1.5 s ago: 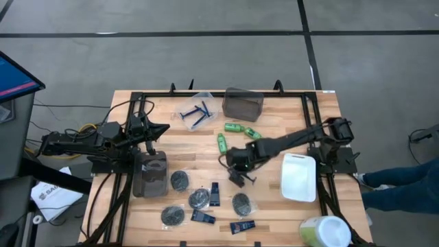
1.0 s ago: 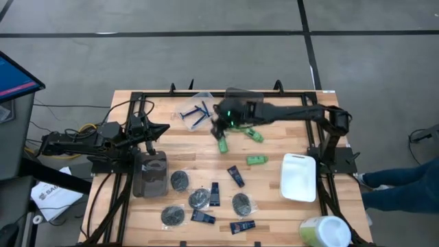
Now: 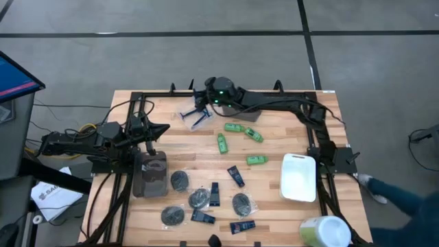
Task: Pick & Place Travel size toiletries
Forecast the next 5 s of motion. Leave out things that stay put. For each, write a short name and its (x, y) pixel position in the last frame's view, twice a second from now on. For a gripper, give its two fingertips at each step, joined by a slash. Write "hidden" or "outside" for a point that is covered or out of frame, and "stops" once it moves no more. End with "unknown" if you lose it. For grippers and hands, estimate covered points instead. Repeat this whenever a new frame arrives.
small green bottle: (257, 160) (257, 160) (257, 160) (257, 160) (257, 160) (257, 160) (257, 160) (257, 160) (257, 160) (254, 153) (252, 148)
robot's right gripper: (194, 92)/(195, 92) (190, 100)/(192, 98) (194, 90)/(200, 84) (241, 111)/(245, 104) (264, 148)/(268, 138) (264, 164)/(265, 153) (267, 163)/(267, 152) (266, 165)/(265, 154) (265, 163)/(265, 157) (264, 160)/(264, 157) (267, 153)/(269, 150)

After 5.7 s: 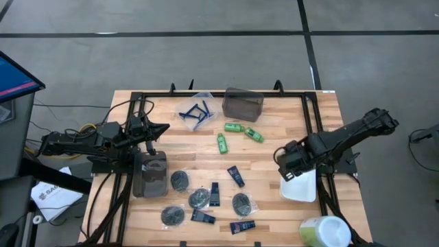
small green bottle: (253, 134) (253, 134) (253, 134) (253, 134) (253, 134) (253, 134) (253, 134) (253, 134) (258, 139) (265, 145) (272, 151)
robot's right gripper: (296, 172)/(300, 169) (301, 176)/(305, 175) (297, 180)/(301, 179) (295, 182)/(300, 180) (283, 181)/(291, 177) (263, 147)/(269, 140) (257, 143)/(261, 136) (259, 145)/(263, 138) (259, 142)/(261, 139) (261, 140)/(263, 138) (277, 159)/(279, 156)

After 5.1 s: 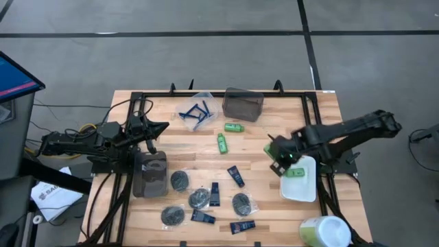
small green bottle: (273, 152) (292, 169) hidden hidden hidden (292, 186) stops
robot's right gripper: (280, 165)/(282, 162) (301, 181)/(304, 179) (302, 187)/(306, 185) (301, 192)/(304, 189) (300, 191)/(304, 187) (294, 187)/(300, 181) (254, 144)/(258, 137) (239, 135)/(241, 127) stops

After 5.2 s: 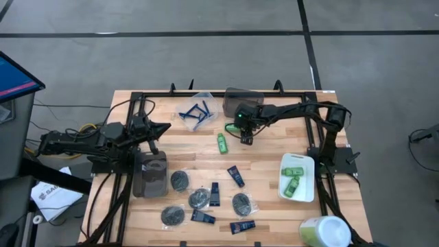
small green bottle: (235, 128) (235, 128) (231, 133) hidden hidden hidden hidden hidden (303, 186) stops
robot's right gripper: (241, 133)/(243, 126) (241, 132)/(242, 128) (239, 138)/(239, 134) (267, 159)/(268, 156) (299, 179)/(301, 176) (313, 187)/(315, 183) (318, 185)/(317, 181) (316, 186)/(314, 181) (310, 189)/(307, 179) (251, 158)/(255, 149) (216, 139)/(223, 133)

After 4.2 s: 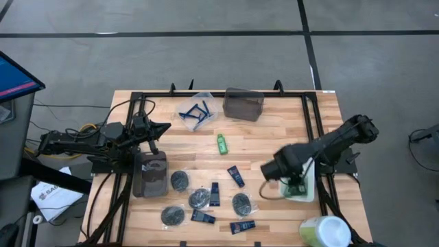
small green bottle: (222, 143) (222, 143) (222, 143) (222, 143) (230, 143) (240, 142) hidden hidden hidden hidden hidden
robot's right gripper: (296, 181)/(294, 171) (231, 144)/(237, 137) (215, 135)/(222, 129) (216, 140)/(223, 135) (217, 140)/(219, 138) (227, 133)/(229, 131) (255, 145)/(258, 143) (286, 158)/(290, 158) (290, 163)/(294, 163) (289, 164)/(294, 165) (285, 164)/(295, 163)

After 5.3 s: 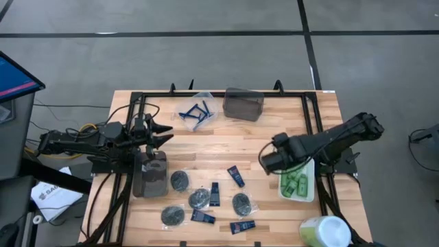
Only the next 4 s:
robot's left gripper: (173, 128)/(173, 134) (165, 121)/(165, 129) stops
robot's right gripper: (276, 158)/(286, 155) (244, 157)/(252, 151) (234, 176)/(241, 167) (238, 183)/(245, 174) (237, 183)/(244, 174) (236, 184)/(244, 175) (237, 187)/(243, 178) (240, 176)/(241, 166) (241, 177)/(237, 167)

